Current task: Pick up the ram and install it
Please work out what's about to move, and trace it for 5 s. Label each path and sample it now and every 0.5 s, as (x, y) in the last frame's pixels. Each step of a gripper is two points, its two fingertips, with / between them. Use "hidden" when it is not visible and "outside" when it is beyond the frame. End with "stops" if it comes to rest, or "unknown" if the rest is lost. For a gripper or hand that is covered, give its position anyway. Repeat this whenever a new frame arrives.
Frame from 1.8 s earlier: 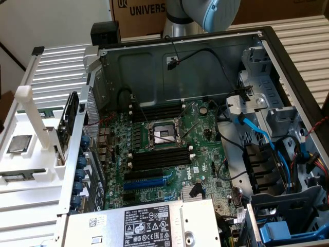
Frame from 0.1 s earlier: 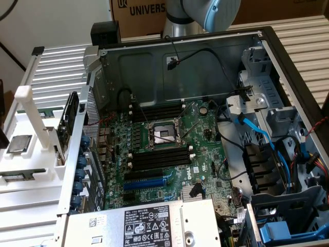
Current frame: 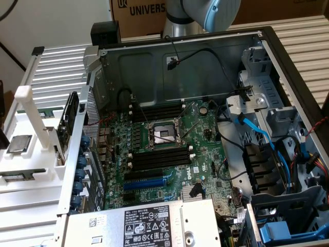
black robot gripper: (4, 148)/(6, 143) (6, 153)/(8, 148) (7, 156)/(10, 151) (9, 160)/(11, 154) (8, 164)/(12, 155) (10, 168)/(15, 157) (14, 171)/(18, 160) (17, 175)/(21, 163) (20, 178)/(24, 166) (21, 178)/(24, 168) (22, 178)/(24, 171)

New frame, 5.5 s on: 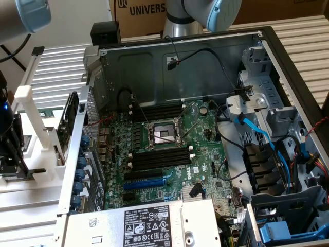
green RAM stick: (19, 175) (19, 175) (19, 175) (18, 175) (18, 174) (17, 172) (15, 170) (14, 168) (11, 164) (9, 160) (6, 151)
black robot gripper: (23, 178)/(25, 173) (23, 178)/(24, 174) (23, 178)/(24, 174) (22, 177)/(23, 173) (21, 176)/(22, 172) (19, 173)/(21, 170) (18, 171)/(19, 167) (16, 169)/(18, 165) (14, 165)/(15, 161) (11, 161)/(13, 157) outside

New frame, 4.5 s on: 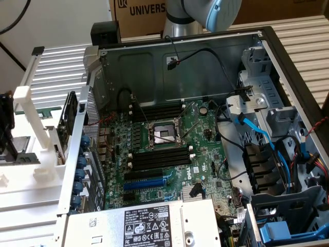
green RAM stick: (9, 160) (6, 151) (3, 143) (0, 134) (0, 125) (0, 116) (0, 108) (1, 100) (3, 97) (6, 94) (8, 91)
black robot gripper: (11, 161)/(13, 157) outside outside outside outside outside outside (1, 99)/(2, 96) (5, 96)/(6, 93) (9, 93)/(10, 90) (13, 90)/(14, 87)

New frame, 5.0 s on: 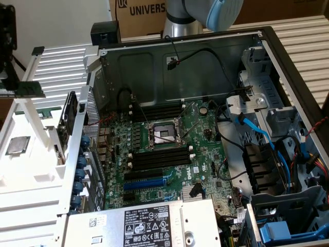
green RAM stick: (8, 91) (11, 86) (14, 82) (17, 77) (20, 73) (24, 71) (28, 68) (32, 66) (36, 64) (45, 61) (58, 59)
black robot gripper: (13, 90)/(14, 87) (16, 86)/(17, 83) (18, 82)/(20, 78) (21, 77)/(22, 74) (24, 73)/(25, 70) (27, 71)/(29, 68) (31, 68)/(32, 65) (35, 66)/(36, 63) (38, 64)/(40, 61) (48, 61)/(49, 58) (61, 59)/(62, 56)

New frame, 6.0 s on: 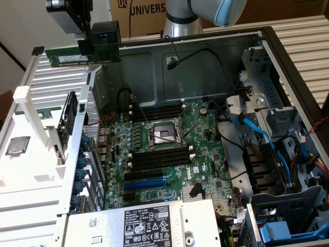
green RAM stick: (83, 55) (98, 54) (109, 53) (119, 54) (129, 57) (137, 63) (143, 67) (148, 71) (151, 75) (152, 78) (153, 82)
black robot gripper: (87, 55)/(88, 52) (102, 53)/(103, 51) (114, 53)/(115, 50) (124, 53)/(125, 51) (134, 56)/(134, 54) (142, 63)/(143, 60) (148, 67)/(149, 64) (154, 71)/(154, 68) (157, 75)/(157, 72) (158, 78)/(158, 75) (159, 81)/(159, 79)

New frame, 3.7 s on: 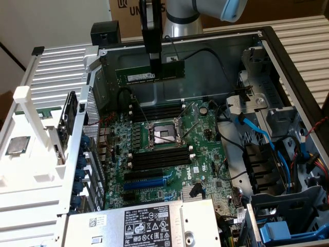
green RAM stick: (151, 73) (152, 76) (153, 80) (153, 82) (153, 83) (154, 85) (156, 88) (157, 92) (157, 99) (157, 104) (156, 107)
black robot gripper: (156, 73)/(156, 70) (157, 76)/(157, 73) (158, 79)/(158, 77) (159, 82)/(159, 79) (158, 83)/(158, 80) (160, 85)/(160, 82) (162, 87)/(162, 85) (163, 92)/(163, 89) (163, 99)/(163, 96) (163, 104)/(163, 101) (162, 107)/(162, 104)

